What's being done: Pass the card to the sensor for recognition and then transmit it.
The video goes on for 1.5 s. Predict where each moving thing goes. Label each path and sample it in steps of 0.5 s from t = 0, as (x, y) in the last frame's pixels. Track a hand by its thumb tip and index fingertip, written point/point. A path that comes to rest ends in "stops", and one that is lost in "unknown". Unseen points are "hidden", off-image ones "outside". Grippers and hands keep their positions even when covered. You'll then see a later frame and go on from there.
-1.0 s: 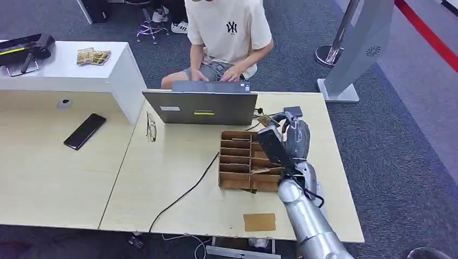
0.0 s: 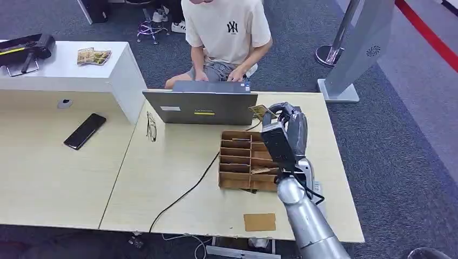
yellow printed card: (263, 112) (225, 102) (187, 83) (175, 73)
robot hand: (268, 114)/(271, 109) (230, 104)/(233, 98) (193, 85)/(195, 78) (182, 78)/(184, 71)
human hand on the left: (208, 80)/(204, 84) (213, 80)/(208, 86) (201, 76)/(197, 90) (164, 58)/(162, 74)
human hand on the right: (230, 77)/(228, 82) (219, 68)/(222, 76) (188, 65)/(191, 74) (170, 70)/(174, 79)

